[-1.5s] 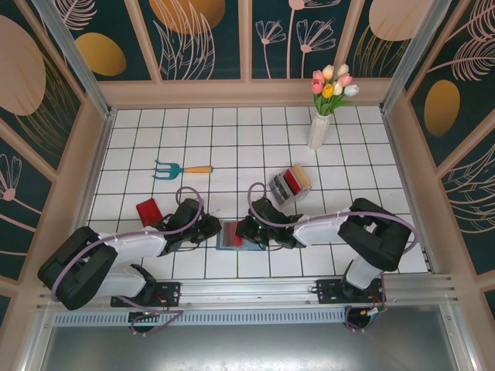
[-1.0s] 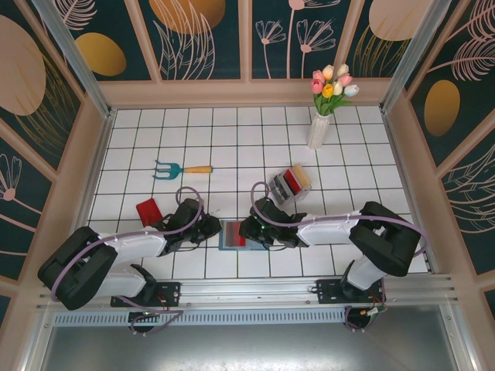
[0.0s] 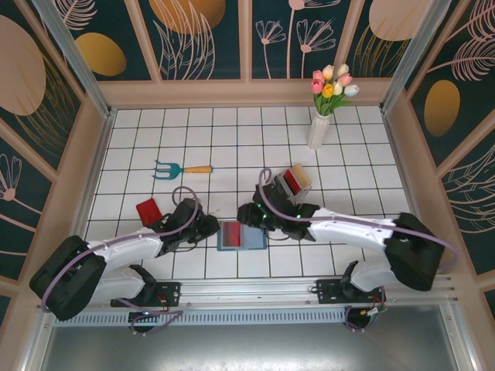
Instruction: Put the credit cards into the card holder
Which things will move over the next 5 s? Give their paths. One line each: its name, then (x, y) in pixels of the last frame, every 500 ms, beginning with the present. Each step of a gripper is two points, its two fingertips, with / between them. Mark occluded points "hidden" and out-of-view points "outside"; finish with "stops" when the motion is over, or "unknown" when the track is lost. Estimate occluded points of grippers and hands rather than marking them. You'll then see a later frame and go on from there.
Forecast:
black VIP card: (279, 190) (279, 190) (279, 190) (279, 190) (280, 190) (281, 190) (281, 189) (279, 178) (266, 175) (256, 179) (253, 182)
robot's left gripper: (211, 228)/(217, 225) (231, 202)/(242, 197) (245, 200)/(257, 194) (246, 199)/(258, 193) (246, 198)/(258, 192) (246, 200)/(257, 193) (245, 200)/(257, 194) (244, 199)/(255, 193) (238, 184)/(246, 178) (244, 180)/(248, 176) (245, 180)/(245, 180)
robot's right gripper: (240, 214)/(249, 216) (291, 179)/(304, 180) (279, 184)/(290, 183) (278, 187)/(289, 184) (283, 183)/(291, 180) (285, 182)/(290, 180) (287, 180)/(290, 179) (285, 175)/(286, 175) (270, 172)/(271, 172) (262, 175)/(262, 175) (261, 178)/(261, 178)

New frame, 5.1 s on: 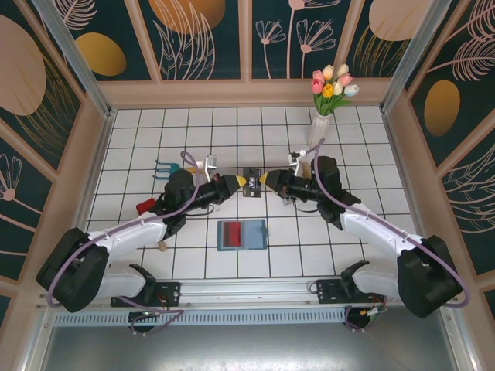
black VIP card: (252, 182) (245, 203) (238, 223) (234, 233) (235, 234) (238, 234) (243, 234) (251, 235) stops
robot's left gripper: (244, 181)/(244, 181) (225, 220)/(226, 220) (229, 225)/(230, 225) (230, 232)/(230, 232) (232, 230)/(232, 230) (232, 233)/(232, 232) (237, 233)/(237, 233) (245, 234)/(245, 234) (246, 234)/(248, 233) (237, 230)/(242, 228) (242, 232)/(247, 230)
robot's right gripper: (261, 179)/(263, 181) (269, 212)/(275, 216) (271, 221)/(273, 222) (269, 228)/(271, 229) (267, 228)/(268, 228) (267, 228)/(268, 228) (266, 227)/(267, 228) (266, 227)/(266, 228) (266, 227)/(267, 228) (263, 216)/(268, 217) (266, 222)/(270, 223)

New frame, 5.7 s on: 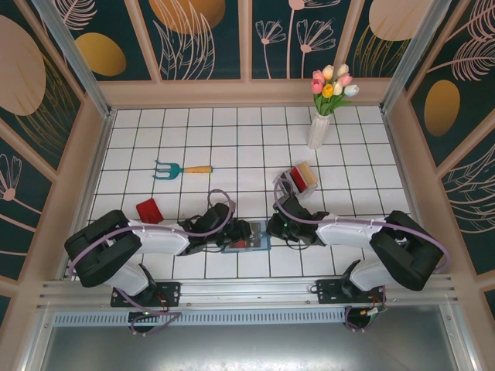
robot's left gripper: (245, 233)/(251, 231) (243, 230)/(249, 228) (240, 231)/(247, 229) (246, 231)/(253, 230) (244, 230)/(252, 229) (229, 226)/(239, 224) (230, 203)/(248, 197) (246, 199)/(264, 191) (248, 197)/(266, 188) stops
robot's right gripper: (270, 228)/(273, 229) (269, 228)/(272, 229) (269, 228)/(272, 229) (269, 228)/(272, 229) (270, 227)/(273, 228) (283, 196)/(290, 199) (300, 170)/(311, 171) (293, 175)/(302, 174) (285, 181)/(294, 179) (287, 182)/(295, 179) (292, 178)/(296, 177)

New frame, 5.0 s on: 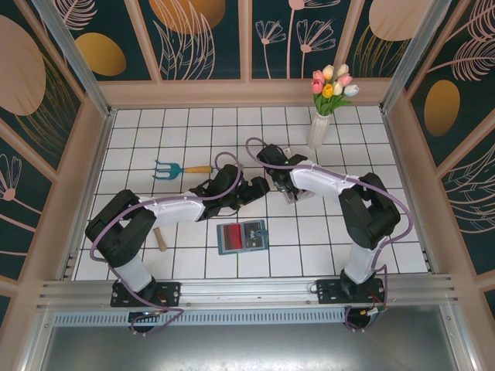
plain black credit card: (287, 186) (284, 181) (281, 177) (275, 172) (262, 171) (257, 174) (257, 177) (249, 205) (248, 219) (253, 220) (258, 221)
robot's left gripper: (249, 197)/(266, 187) (249, 197)/(266, 187) (248, 195)/(265, 185) (239, 188)/(254, 178) (248, 174)/(253, 169) (249, 170)/(249, 170) (248, 177)/(249, 175) (221, 206)/(230, 199) (220, 221)/(229, 214) (215, 226)/(225, 220) (214, 228)/(224, 223)
robot's right gripper: (292, 178)/(296, 177) (294, 175)/(296, 175) (291, 173)/(291, 173) (284, 166)/(284, 166) (264, 166)/(265, 166) (264, 167)/(265, 168) (261, 172)/(261, 172) (254, 201)/(254, 201) (254, 219)/(254, 219) (266, 218)/(266, 218) (267, 220)/(268, 220)

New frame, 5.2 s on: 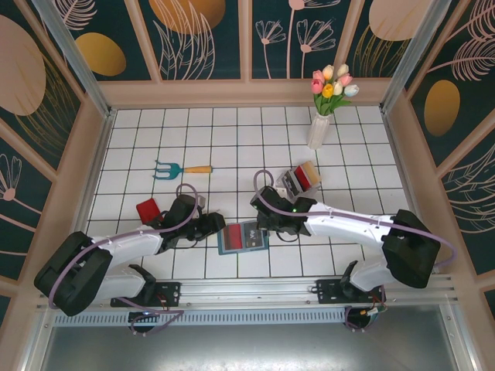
plain black credit card: (260, 222) (260, 223) (261, 225) (262, 226) (263, 226) (259, 223) (253, 222) (250, 223) (247, 224) (251, 219) (256, 219)
robot's right gripper: (267, 218)/(267, 218) (270, 217)/(270, 217) (268, 220)/(269, 220) (270, 221)/(270, 221) (269, 220)/(270, 220) (267, 220)/(267, 220) (257, 215)/(258, 215) (251, 215)/(252, 215) (249, 216)/(249, 216) (255, 215)/(256, 215) (260, 213)/(260, 214)

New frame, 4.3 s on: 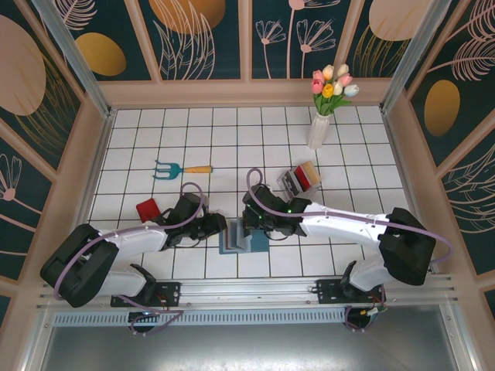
plain black credit card: (246, 224) (259, 212) (251, 230) (249, 233) (246, 234) (247, 235) (243, 236) (239, 237) (234, 238) stops
robot's left gripper: (218, 229)/(226, 225) (212, 225)/(222, 221) (216, 229)/(226, 224) (219, 231)/(227, 227) (220, 231)/(226, 228) (220, 231)/(225, 229) (220, 230)/(225, 228) (220, 230)/(224, 228) (220, 230)/(224, 229) (215, 229)/(222, 226) (229, 225)/(235, 223)
robot's right gripper: (249, 217)/(249, 217) (262, 205)/(263, 205) (254, 224)/(254, 225) (253, 228)/(253, 228) (249, 230)/(250, 230) (250, 231)/(250, 231) (247, 232)/(247, 232) (240, 232)/(243, 233) (244, 235)/(246, 236) (240, 234)/(244, 234) (250, 235)/(251, 235)

